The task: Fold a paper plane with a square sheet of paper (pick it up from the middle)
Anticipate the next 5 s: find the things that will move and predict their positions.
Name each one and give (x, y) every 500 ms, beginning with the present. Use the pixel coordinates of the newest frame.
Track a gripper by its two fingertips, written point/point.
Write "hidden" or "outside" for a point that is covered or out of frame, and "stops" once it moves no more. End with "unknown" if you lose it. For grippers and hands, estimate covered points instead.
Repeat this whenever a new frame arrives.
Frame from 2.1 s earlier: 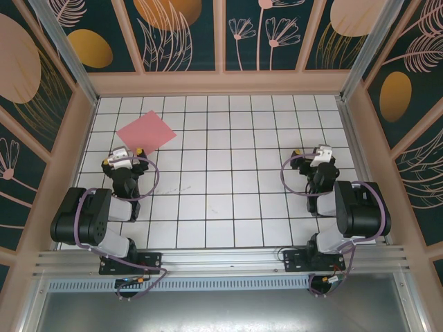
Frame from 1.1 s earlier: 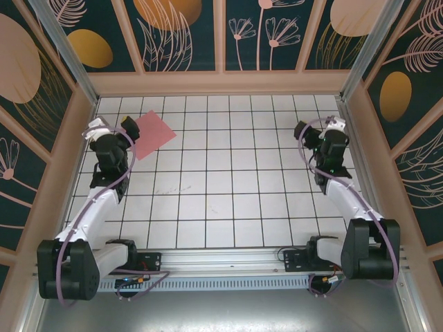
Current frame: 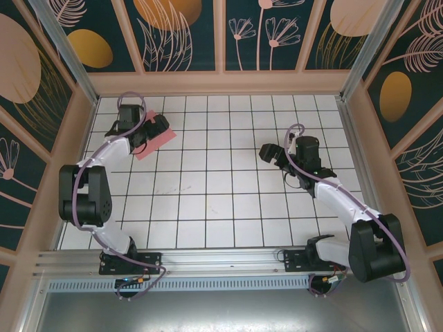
pink square sheet of paper: (146, 134) (146, 134) (147, 135) (170, 147) (193, 159) (206, 166) (206, 166) (206, 166) (206, 166) (223, 175) (238, 179)
robot's left gripper: (145, 136)/(163, 124) (148, 126)/(166, 115) (156, 134)/(172, 121) (176, 148)/(191, 136) (211, 164)/(226, 155) (201, 153)/(219, 144) (161, 156)/(181, 144) (147, 165)/(165, 151) (152, 168)/(170, 155) (163, 167)/(181, 156) (168, 164)/(186, 155)
robot's right gripper: (262, 150)/(280, 157) (259, 152)/(277, 160) (259, 160)/(277, 169) (263, 163)/(282, 173) (265, 165)/(284, 176) (259, 160)/(277, 170) (233, 153)/(251, 160) (210, 145)/(226, 150) (200, 156)/(215, 160) (215, 166)/(232, 169) (233, 171)/(250, 174)

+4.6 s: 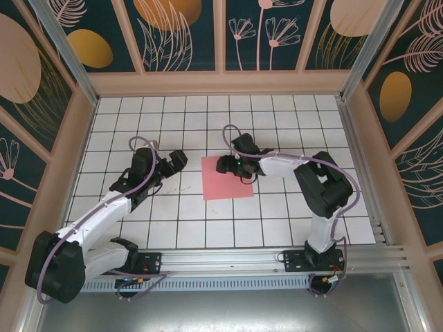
pink square sheet of paper: (227, 177) (241, 179) (241, 179) (239, 180) (239, 180) (239, 179) (238, 179) (238, 179) (238, 179) (238, 176) (234, 166)
robot's left gripper: (164, 166)/(183, 156) (168, 165)/(186, 155) (168, 165)/(186, 155) (172, 165)/(189, 156) stops
robot's right gripper: (221, 168)/(237, 172) (231, 169)/(248, 172) (223, 170)/(240, 175) (222, 168)/(239, 176) (230, 168)/(252, 172) (230, 177)/(250, 175) (225, 171)/(248, 171) (226, 176)/(248, 173) (226, 176)/(247, 174) (231, 173)/(241, 173) (234, 160)/(238, 162)

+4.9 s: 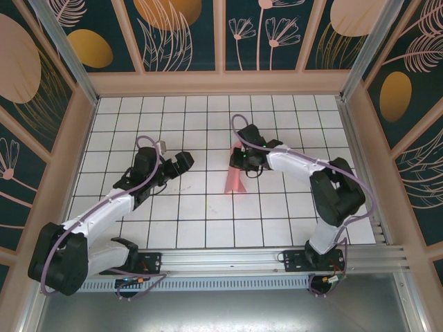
pink square sheet of paper: (237, 169) (223, 156) (227, 166) (229, 170) (233, 173) (230, 169) (228, 172) (230, 176) stops
robot's left gripper: (175, 168)/(191, 158) (175, 164)/(191, 155) (175, 164)/(191, 154) (177, 165)/(191, 156) (179, 165)/(192, 155) (182, 165)/(194, 153) (185, 170)/(198, 158) (193, 172)/(205, 162) (195, 173)/(208, 163) stops
robot's right gripper: (233, 163)/(237, 164) (224, 150)/(227, 152) (226, 162)/(228, 165) (230, 165)/(233, 167) (234, 167)/(237, 169) (231, 165)/(234, 168) (229, 167)/(232, 170) (231, 170)/(238, 175) (231, 169)/(237, 173) (227, 170)/(236, 174) (233, 167)/(243, 173)

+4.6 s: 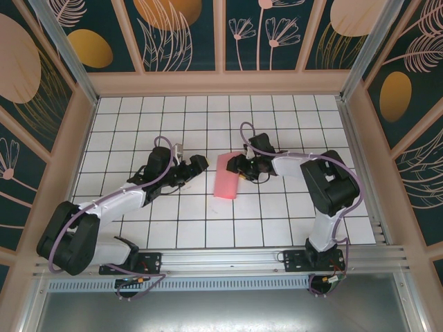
robot's left gripper: (195, 173)/(208, 164) (195, 173)/(209, 163) (196, 172)/(210, 163) (196, 172)/(209, 163) (195, 172)/(209, 164) (193, 169)/(207, 160) (191, 170)/(206, 161) (191, 170)/(206, 161) (200, 168)/(204, 166) (220, 163)/(220, 163) (224, 170)/(224, 170)
robot's right gripper: (228, 169)/(237, 174) (234, 167)/(245, 173) stops

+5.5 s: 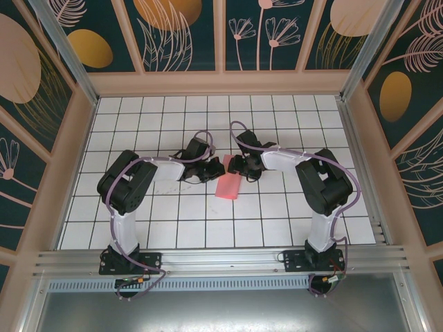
robot's right gripper: (233, 171)/(246, 174) (232, 169)/(246, 173) (238, 165)/(238, 165) (234, 172)/(234, 172) (242, 180)/(242, 181) (243, 179)/(243, 179) (238, 183)/(238, 183) (236, 182)/(237, 182) (236, 192)/(236, 192) (234, 187)/(234, 187) (234, 196)/(234, 197)

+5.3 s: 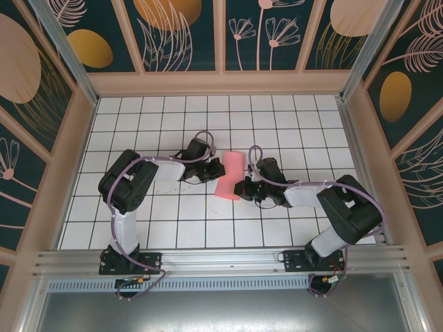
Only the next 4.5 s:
robot's right gripper: (233, 192)/(233, 192) (234, 197)/(234, 197) (239, 161)/(239, 161) (239, 168)/(239, 169) (240, 173)/(240, 174) (238, 164)/(239, 164) (240, 168)/(241, 168) (242, 156)/(243, 156) (243, 163)/(243, 163) (243, 154)/(243, 154)

